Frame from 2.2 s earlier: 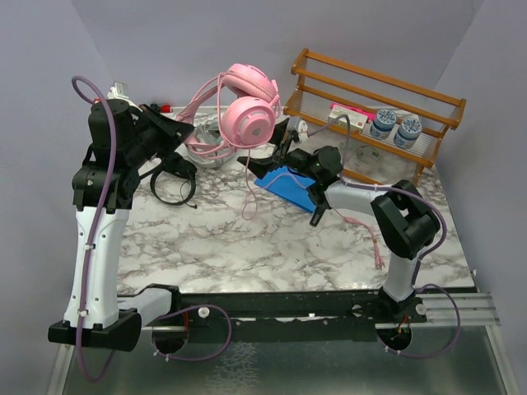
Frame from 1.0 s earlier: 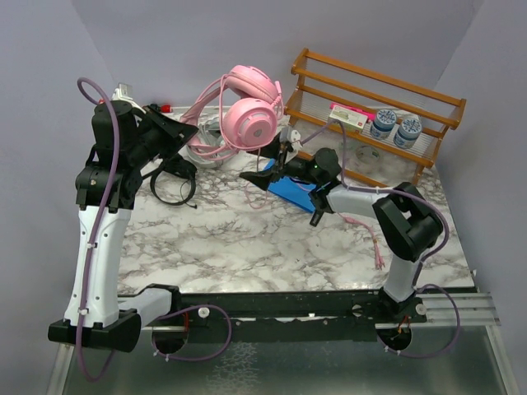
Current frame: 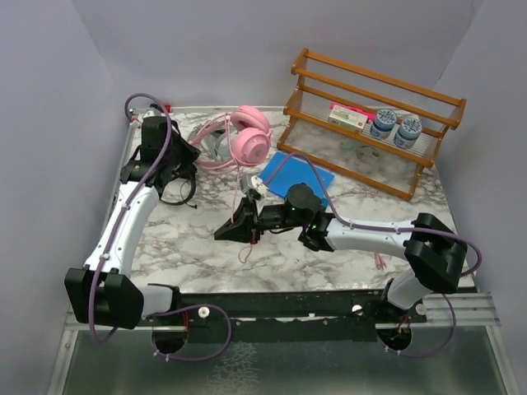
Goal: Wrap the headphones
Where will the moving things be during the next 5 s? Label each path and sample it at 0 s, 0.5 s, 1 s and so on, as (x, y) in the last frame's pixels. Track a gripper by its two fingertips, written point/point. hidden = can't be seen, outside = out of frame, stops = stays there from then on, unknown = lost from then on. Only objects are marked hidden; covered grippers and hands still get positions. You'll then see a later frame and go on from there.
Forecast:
pink headphones with cable: (234, 140) (240, 160) (247, 176) (254, 191) (268, 179) (284, 153) (266, 134) (247, 148) (235, 155) (243, 143) (247, 137)
robot's left gripper: (196, 152)/(197, 150) (193, 155)/(194, 155) (212, 162)/(214, 163) (225, 169)/(226, 170) (231, 149)/(233, 149) (241, 148)/(242, 147) (222, 141)/(223, 139) (185, 137)/(187, 136) (188, 149)/(190, 148) (198, 144)/(200, 143) (201, 140)/(203, 139)
robot's right gripper: (214, 237)/(214, 236) (225, 201)/(225, 201) (267, 175)/(269, 173) (299, 148)/(302, 146) (292, 172)/(295, 171) (266, 196)/(268, 193) (232, 235)/(232, 231) (229, 207)/(230, 203) (252, 187)/(259, 179) (257, 204)/(280, 194) (247, 193)/(266, 195)

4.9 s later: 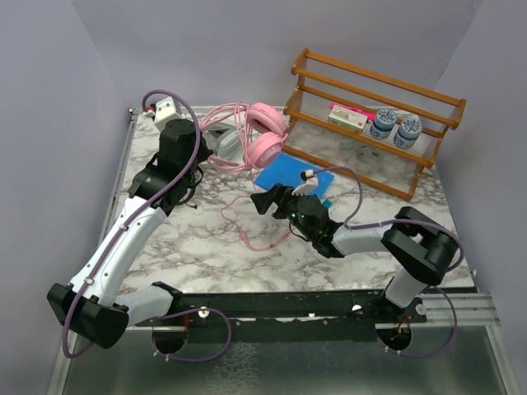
pink headphones with cable: (247, 137) (247, 137) (244, 138) (240, 145) (238, 151) (239, 157) (242, 165) (252, 174) (266, 179) (270, 177) (272, 167)
robot's left gripper: (200, 139)/(202, 139) (202, 140)/(204, 139) (196, 137)/(197, 136) (196, 139)/(198, 139) (193, 141)/(195, 141) (198, 143)/(200, 143) (201, 150)/(203, 150) (212, 154)/(214, 155) (232, 161)/(234, 161) (230, 160)/(231, 160) (232, 154)/(233, 154)
robot's right gripper: (251, 195)/(271, 196) (233, 184)/(239, 185) (225, 205)/(225, 205) (232, 197)/(232, 196) (252, 197)/(252, 197) (263, 173)/(267, 169) (275, 147)/(279, 144) (291, 124)/(296, 121) (295, 133)/(301, 130) (315, 178)/(338, 171) (302, 221)/(318, 214)

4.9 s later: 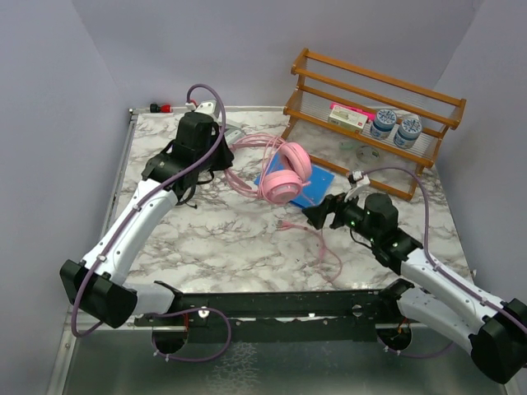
pink headphones with cable: (272, 170) (275, 156) (275, 156) (275, 155) (276, 153) (279, 135) (263, 129) (242, 139) (238, 156) (242, 168) (247, 178)
robot's left gripper: (231, 156)/(233, 156) (233, 145)/(234, 145) (233, 145)/(234, 145) (232, 144)/(234, 144) (232, 142)/(234, 141) (241, 134)/(243, 133) (224, 131)/(225, 130) (197, 137)/(199, 136) (193, 144)/(195, 144) (205, 151)/(207, 151) (210, 155)/(212, 156)
robot's right gripper: (303, 210)/(322, 203) (305, 230)/(321, 226) (319, 216)/(339, 217) (325, 223)/(333, 224) (325, 220)/(325, 220) (287, 231)/(287, 231) (258, 234)/(259, 234) (269, 185)/(270, 185) (272, 157)/(273, 157) (270, 145)/(272, 144) (283, 137)/(287, 134)

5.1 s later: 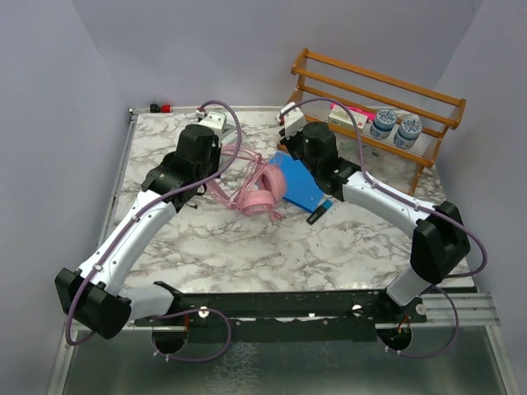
pink headphones with cable: (249, 181) (261, 170) (272, 158) (275, 150) (279, 141) (282, 132) (282, 128) (273, 141) (270, 139) (267, 150) (264, 156)
robot's left gripper: (212, 159)/(214, 160) (222, 154)/(223, 154) (229, 143)/(230, 143) (231, 138)/(232, 137) (233, 129)/(235, 128) (236, 122)/(238, 121) (238, 128)/(239, 127) (234, 147)/(235, 146) (233, 148)/(234, 147) (231, 159)/(232, 158) (228, 167)/(230, 166)
robot's right gripper: (288, 135)/(291, 132) (301, 155)/(310, 152) (290, 182)/(310, 171) (280, 195)/(293, 181) (282, 197)/(289, 189) (276, 198)/(277, 197) (245, 216)/(246, 215) (241, 192)/(242, 191) (245, 150)/(249, 150) (249, 125)/(257, 127) (245, 130)/(258, 128)

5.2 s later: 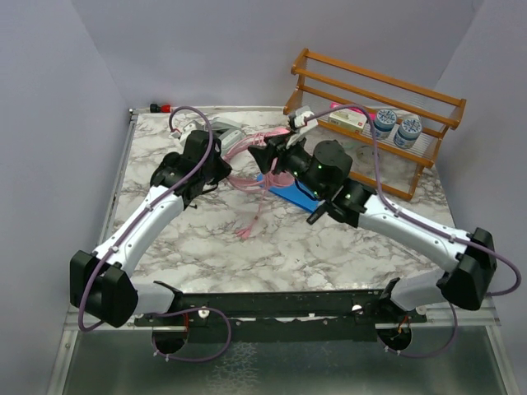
pink headphones with cable: (263, 158) (265, 153) (267, 152) (268, 153) (268, 152) (268, 149) (268, 149) (268, 149) (269, 152) (277, 159) (273, 157)
robot's left gripper: (228, 168)/(230, 167) (227, 156)/(228, 155) (228, 159)/(229, 158) (231, 159)/(232, 158) (233, 161)/(234, 160) (235, 156)/(236, 156) (235, 156)/(236, 155) (235, 156)/(237, 155) (236, 156)/(237, 156) (243, 162)/(245, 161) (237, 161)/(238, 160)
robot's right gripper: (248, 147)/(263, 139) (269, 219)/(284, 189) (261, 249)/(258, 221) (265, 225)/(252, 204) (270, 230)/(256, 213) (265, 228)/(252, 213) (260, 222)/(251, 212) (255, 220)/(250, 215) (255, 226)/(254, 226) (237, 214)/(237, 213) (244, 182)/(244, 181)

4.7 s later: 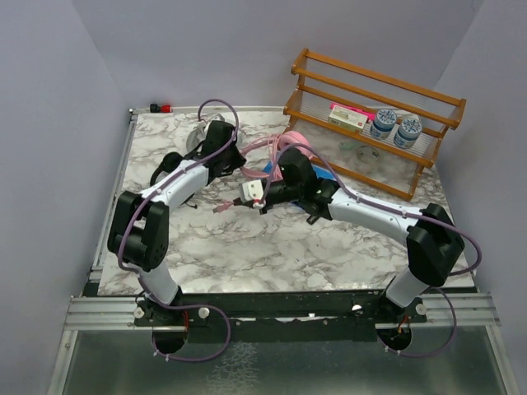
pink headphones with cable: (277, 156) (271, 158) (267, 156) (268, 160) (269, 148) (270, 157) (268, 179) (265, 186) (263, 194) (261, 202) (261, 203)
robot's left gripper: (242, 161)/(243, 160) (235, 164)/(236, 163) (234, 166)/(235, 165) (232, 167)/(234, 167) (232, 155)/(233, 154) (237, 167)/(239, 166) (233, 183)/(235, 183) (228, 201)/(230, 200) (221, 204)/(238, 199) (222, 199)/(244, 196) (229, 207)/(250, 206)
robot's right gripper: (233, 203)/(233, 202) (251, 166)/(251, 166) (263, 147)/(263, 147) (255, 156)/(256, 156) (256, 190)/(256, 190) (254, 147)/(254, 147) (251, 156)/(251, 155) (253, 182)/(253, 181) (249, 184)/(249, 183) (246, 187)/(247, 187) (245, 191)/(245, 191)

